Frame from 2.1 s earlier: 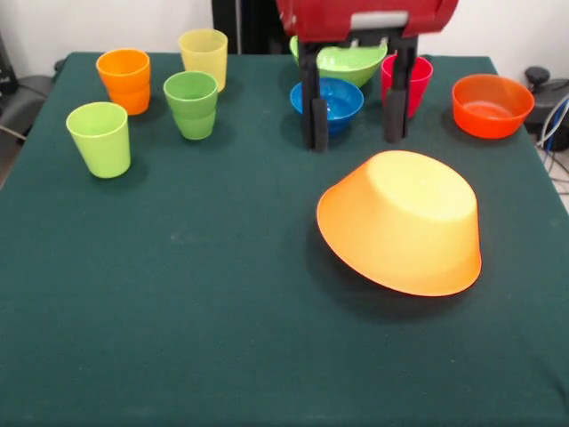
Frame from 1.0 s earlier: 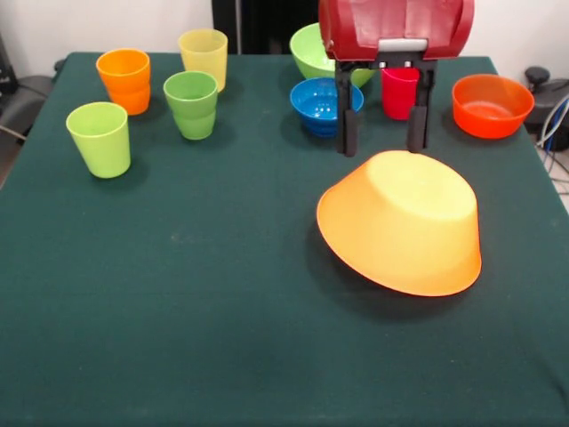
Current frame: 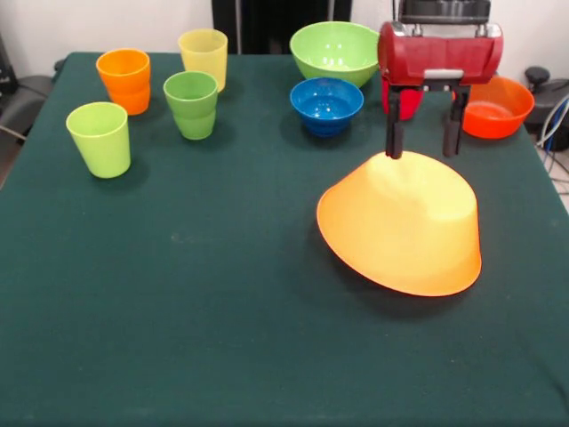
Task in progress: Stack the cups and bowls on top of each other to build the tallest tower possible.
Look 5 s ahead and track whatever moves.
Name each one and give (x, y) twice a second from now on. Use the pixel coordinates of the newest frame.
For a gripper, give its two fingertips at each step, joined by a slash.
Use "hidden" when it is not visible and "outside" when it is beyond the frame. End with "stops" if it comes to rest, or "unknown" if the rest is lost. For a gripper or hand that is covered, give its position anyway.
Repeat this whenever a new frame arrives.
large orange bowl: (402, 223) (402, 223) (403, 220) (403, 218) (404, 217) (404, 217) (403, 219) (394, 230) (375, 248) stops
gripper: (451, 156)/(409, 157) (448, 175)/(409, 174) (444, 174)/(406, 171) (470, 158)/(434, 154) (515, 126)/(479, 121) (513, 146)/(480, 138) (487, 180)/(456, 170) (497, 222)/(464, 210) (510, 247)/(472, 233) (508, 248)/(468, 232) (498, 249)/(458, 233)

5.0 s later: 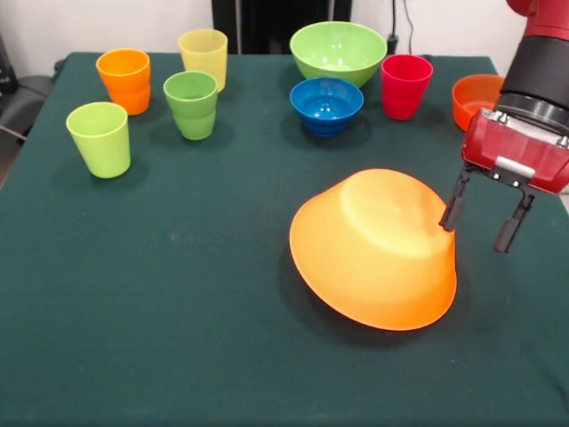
large orange bowl: (375, 248) (375, 248) (375, 248) (375, 248) (368, 250) (357, 254) (348, 258) stops
gripper: (498, 249)/(458, 233) (482, 253)/(443, 237) (499, 243)/(460, 227) (509, 241)/(472, 225) (501, 248)/(467, 233) (482, 243)/(447, 228) (473, 240)/(437, 223) (448, 249)/(410, 231) (410, 244)/(372, 224) (375, 225)/(340, 203) (344, 225)/(311, 206)

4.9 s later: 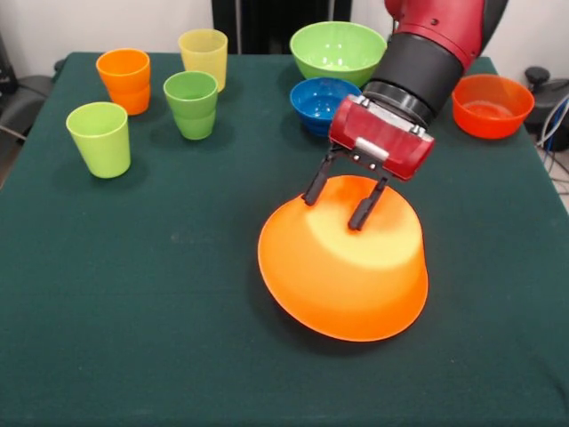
large orange bowl: (344, 258) (352, 255) (360, 251) (367, 242) (355, 241) (335, 242) (328, 242) (327, 242) stops
gripper: (352, 225)/(318, 206) (343, 219)/(311, 201) (366, 208)/(334, 190) (377, 197)/(346, 177) (365, 196)/(334, 175) (337, 195)/(308, 171) (324, 192)/(295, 167) (316, 193)/(288, 169) (314, 194)/(286, 170) (311, 194)/(282, 170) (302, 196)/(274, 171)

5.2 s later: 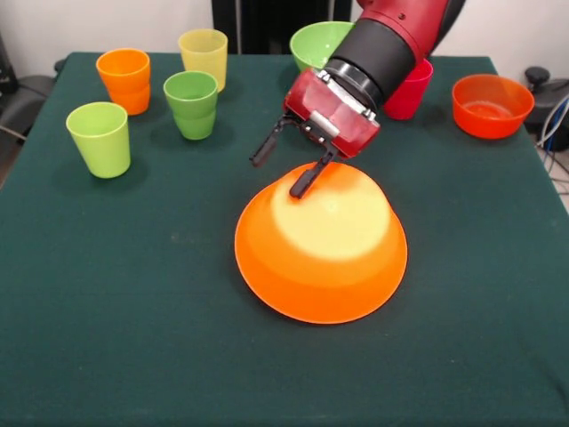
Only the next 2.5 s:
large orange bowl: (321, 243) (321, 243) (329, 246) (339, 252) (343, 253) (344, 254)
gripper: (292, 192)/(263, 169) (266, 170)/(236, 147) (282, 177)/(252, 158) (290, 183)/(260, 167) (322, 170)/(290, 156) (343, 164)/(311, 151)

